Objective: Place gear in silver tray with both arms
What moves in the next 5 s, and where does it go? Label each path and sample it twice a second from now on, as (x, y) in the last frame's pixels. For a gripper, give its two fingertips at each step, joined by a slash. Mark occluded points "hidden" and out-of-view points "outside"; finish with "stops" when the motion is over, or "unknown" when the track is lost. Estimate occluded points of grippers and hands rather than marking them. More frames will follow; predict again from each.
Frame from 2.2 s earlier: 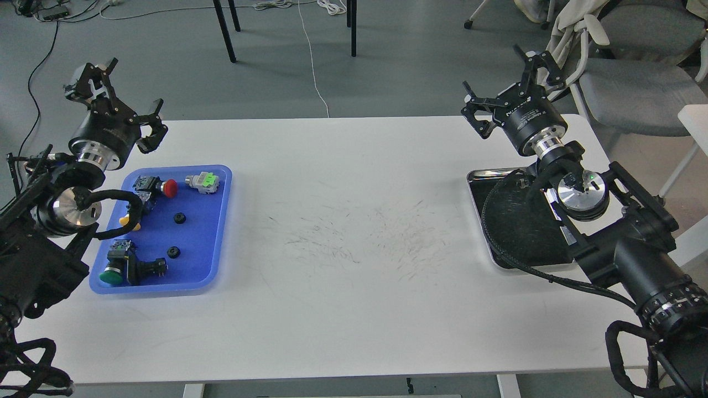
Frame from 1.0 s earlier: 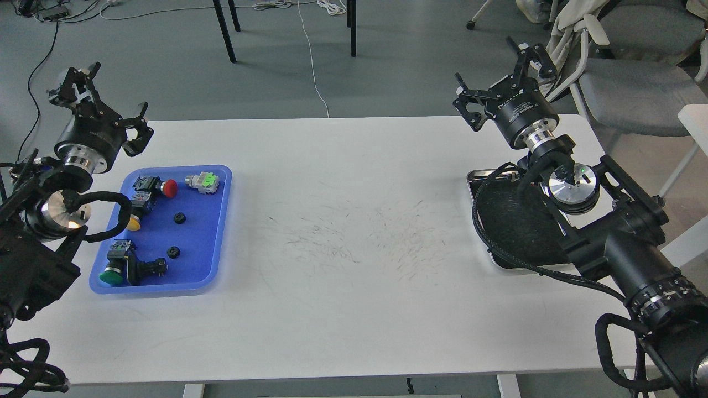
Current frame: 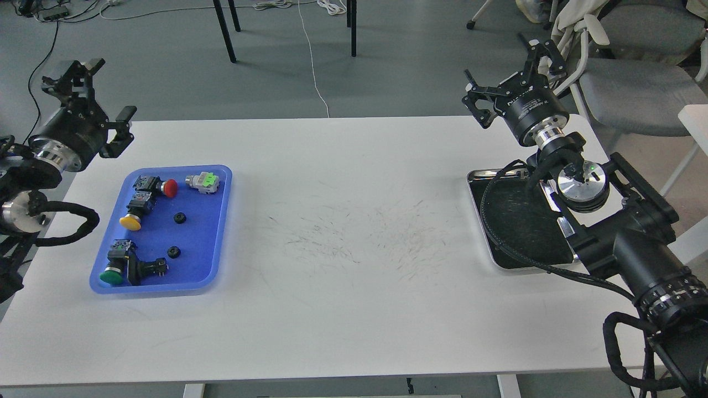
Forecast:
small black gear: (179, 218) (179, 218) (179, 218) (179, 218) (179, 218) (179, 218) (182, 214) (240, 181) (342, 148) (410, 218) (409, 232)
robot's left gripper: (101, 61)/(132, 105) (109, 110)/(86, 141) (164, 165)/(116, 153) (205, 205)/(163, 195) (199, 218)/(161, 210) (194, 223)/(174, 218) (183, 223)/(181, 223) (212, 133)/(210, 132) (379, 160)/(378, 160) (407, 206)/(406, 206) (411, 234)/(409, 233)
robot's right gripper: (521, 37)/(473, 70) (540, 36)/(491, 70) (570, 33)/(519, 68) (571, 37)/(520, 71) (568, 46)/(519, 79) (573, 46)/(524, 80) (571, 47)/(522, 81) (566, 47)/(518, 82) (604, 37)/(551, 72) (602, 47)/(550, 81) (617, 48)/(563, 81)

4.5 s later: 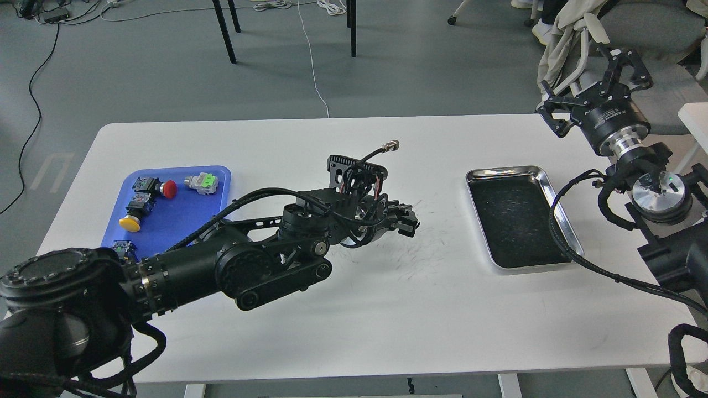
small black gear: (410, 219) (409, 234) (407, 248) stops
robot's left gripper: (407, 209)/(406, 208) (411, 235)/(408, 234) (408, 248)/(404, 246) (432, 247)/(392, 236) (437, 191)/(396, 192) (279, 10)/(259, 50) (138, 5)/(166, 59) (136, 20)/(168, 71) (119, 28)/(155, 76) stops
robot's right gripper: (603, 47)/(551, 81) (616, 48)/(562, 82) (613, 52)/(560, 85) (615, 52)/(562, 86) (615, 50)/(562, 84) (575, 17)/(529, 63) (440, 48)/(450, 96) (372, 169)/(413, 180) (368, 249)/(411, 241) (393, 253)/(434, 243) (400, 254)/(440, 245)

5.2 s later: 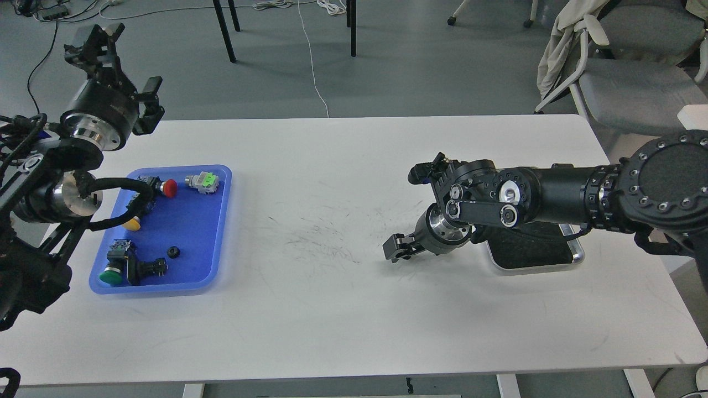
small black gear: (406, 253) (406, 253) (406, 253) (406, 253) (407, 252) (353, 173) (500, 123) (506, 161) (510, 199) stops
robot's right gripper: (397, 257)/(437, 251) (396, 248)/(428, 245) (393, 248)/(424, 246) (394, 250)/(417, 248) (409, 247)/(409, 247) (352, 163)/(353, 163) (511, 129)/(512, 129) (514, 190)/(514, 191) (505, 193)/(526, 199) (488, 165)/(525, 180) (491, 38)/(508, 78)

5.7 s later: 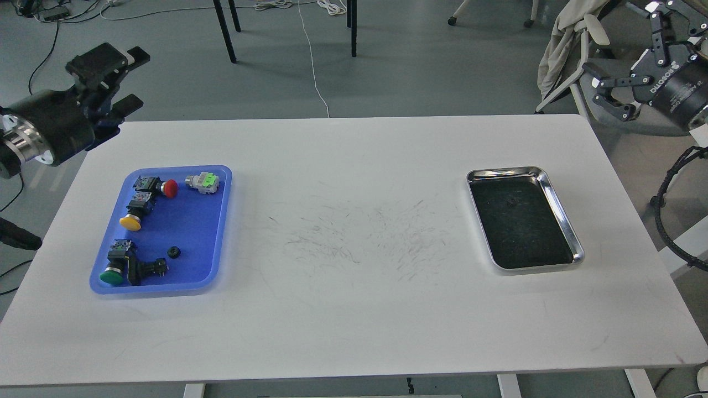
small black gear: (174, 252) (174, 252) (174, 252) hidden (174, 252) (174, 252) (174, 226) (241, 168) (358, 159) (409, 200) (409, 234)
robot's left gripper: (147, 61)/(139, 102) (186, 190)/(149, 181) (196, 234)/(161, 219) (199, 246)/(171, 232) (188, 251)/(166, 241) (187, 251)/(175, 246) (180, 247)/(177, 245) (218, 138)/(215, 137) (395, 162)/(392, 161) (393, 195)/(389, 193) (415, 243)/(410, 240)
robot's right gripper: (639, 8)/(595, 63) (632, 79)/(585, 120) (631, 79)/(585, 120) (628, 82)/(582, 122) (628, 83)/(582, 123) (626, 83)/(581, 124) (628, 82)/(583, 123) (637, 79)/(590, 121) (654, 99)/(604, 134) (649, 116)/(601, 148) (649, 118)/(600, 151)

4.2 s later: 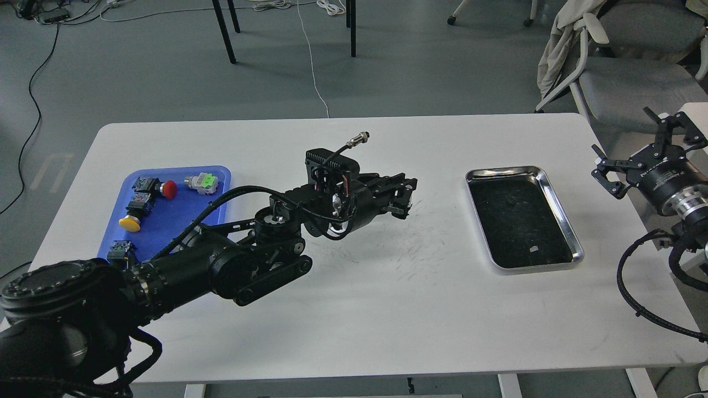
small black gear: (408, 182) (409, 217) (412, 243) hidden (427, 247) stops
robot's left gripper: (411, 183)/(407, 181) (410, 233)/(407, 232) (422, 247)/(409, 240) (450, 234)/(413, 222) (391, 65)/(369, 95) (204, 2)/(230, 51) (152, 64)/(188, 103) (137, 61)/(174, 100) (142, 63)/(178, 102) (136, 60)/(173, 99) (133, 60)/(171, 99)
robot's right gripper: (648, 113)/(600, 147) (650, 115)/(601, 148) (646, 122)/(598, 154) (630, 116)/(583, 150) (602, 43)/(564, 96) (482, 45)/(494, 96) (370, 173)/(414, 177) (393, 232)/(436, 222) (402, 236)/(442, 230) (412, 243)/(444, 238) (422, 248)/(442, 244)

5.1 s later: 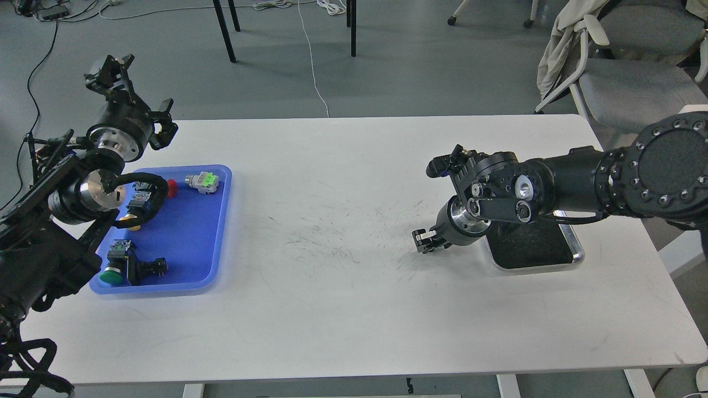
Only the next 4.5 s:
small black gear: (427, 247) (428, 243) (397, 170) (538, 162) (541, 227) (534, 233) stops
robot's left gripper: (132, 59)/(170, 98) (130, 59)/(168, 98) (130, 58)/(167, 97) (132, 53)/(170, 93) (133, 53)/(170, 93) (133, 52)/(170, 92) (131, 49)/(168, 89) (121, 12)/(161, 57) (163, 30)/(201, 72) (156, 53)/(199, 87)
robot's right gripper: (426, 248)/(445, 244) (439, 243)/(439, 243) (399, 170)/(400, 169) (544, 152)/(545, 152) (541, 229)/(542, 229) (522, 231)/(558, 234) (509, 177)/(547, 186) outside/(570, 5) (616, 50)/(561, 87) (630, 52)/(572, 85)

